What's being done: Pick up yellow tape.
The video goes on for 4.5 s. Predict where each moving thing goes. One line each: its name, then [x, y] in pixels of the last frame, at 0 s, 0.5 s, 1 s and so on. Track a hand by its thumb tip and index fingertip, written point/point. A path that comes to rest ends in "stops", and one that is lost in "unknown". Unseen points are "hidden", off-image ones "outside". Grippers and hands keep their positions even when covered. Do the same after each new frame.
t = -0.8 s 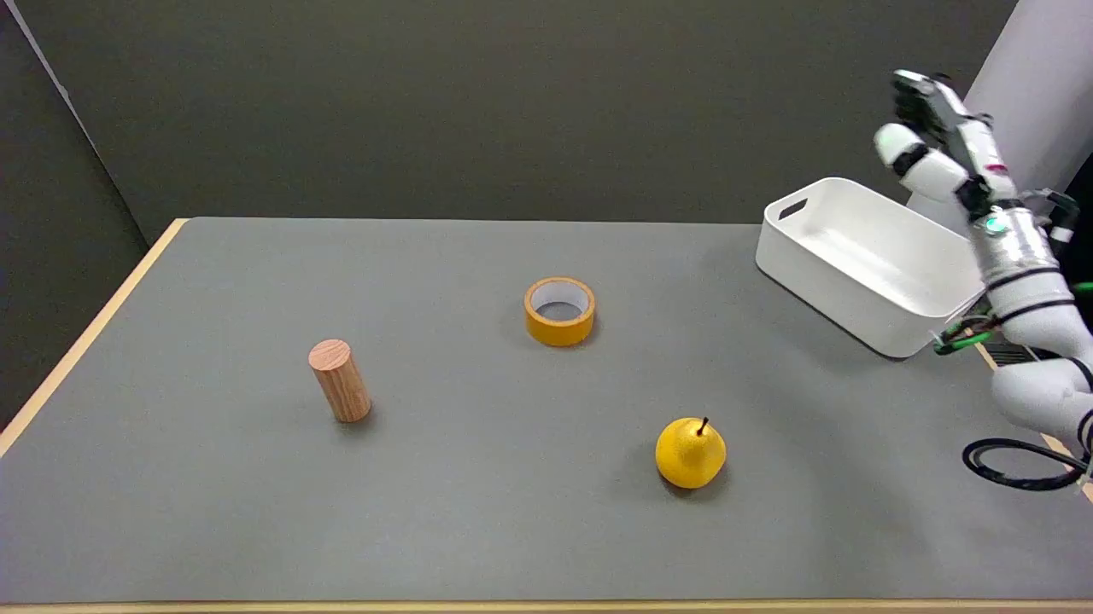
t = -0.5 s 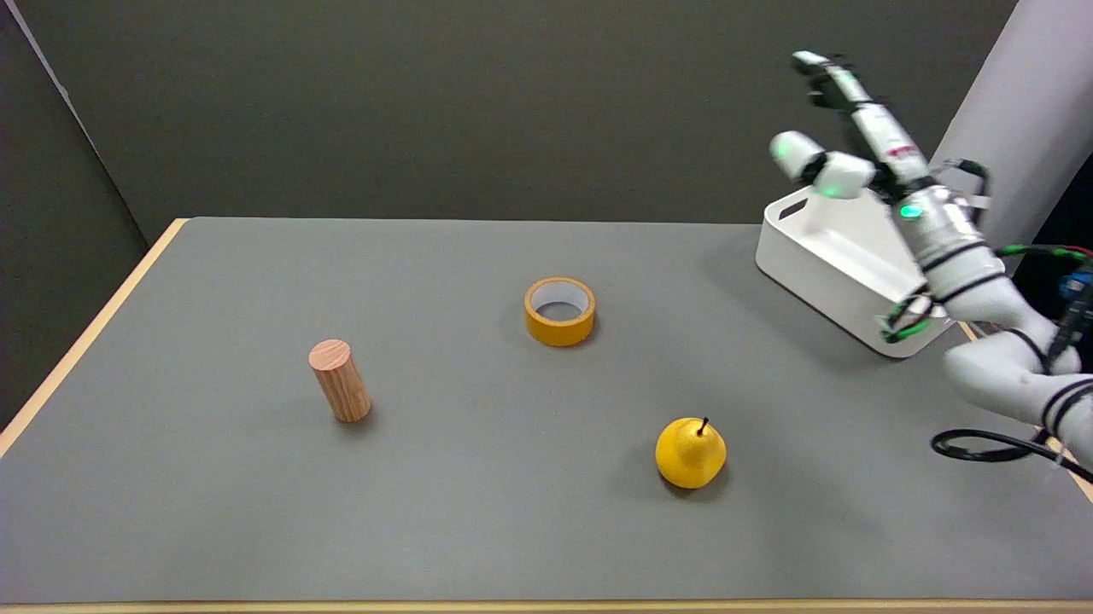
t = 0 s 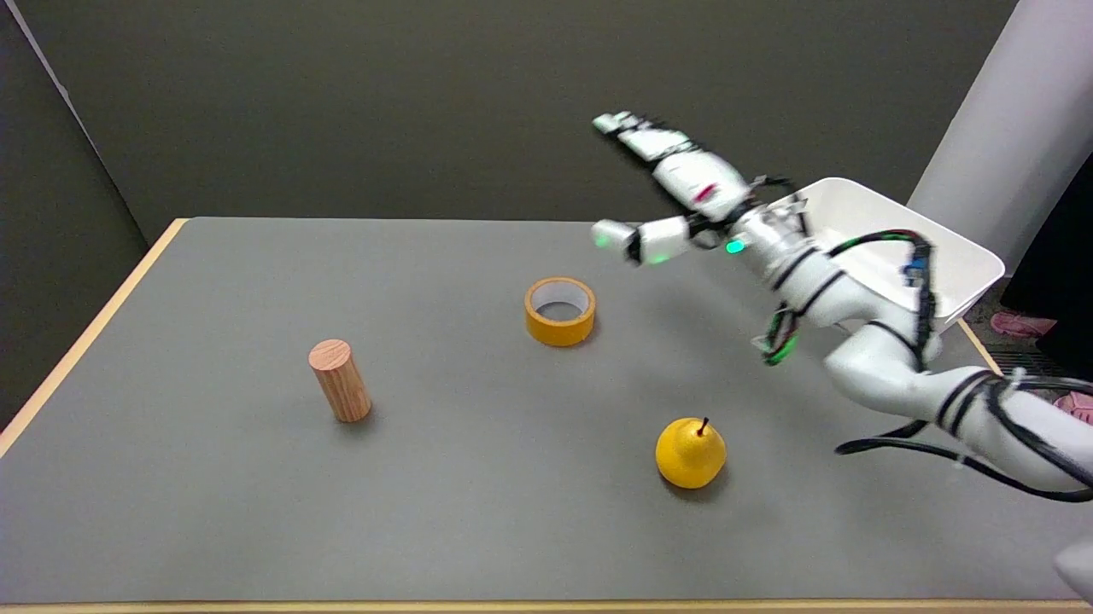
yellow tape roll: [560, 312] [560, 312] [560, 312] [560, 312] [560, 312] [559, 313] [555, 321] [552, 329] [570, 270] [584, 225]
five-fingered robot hand: [594, 229]/[594, 121] [495, 309]/[476, 210] [495, 333]/[476, 244] [510, 340]/[492, 258] [527, 342]/[509, 262] [532, 352]/[513, 273] [530, 360]/[514, 290] [527, 371]/[525, 302] [542, 317]/[548, 241] [553, 273]/[562, 194]

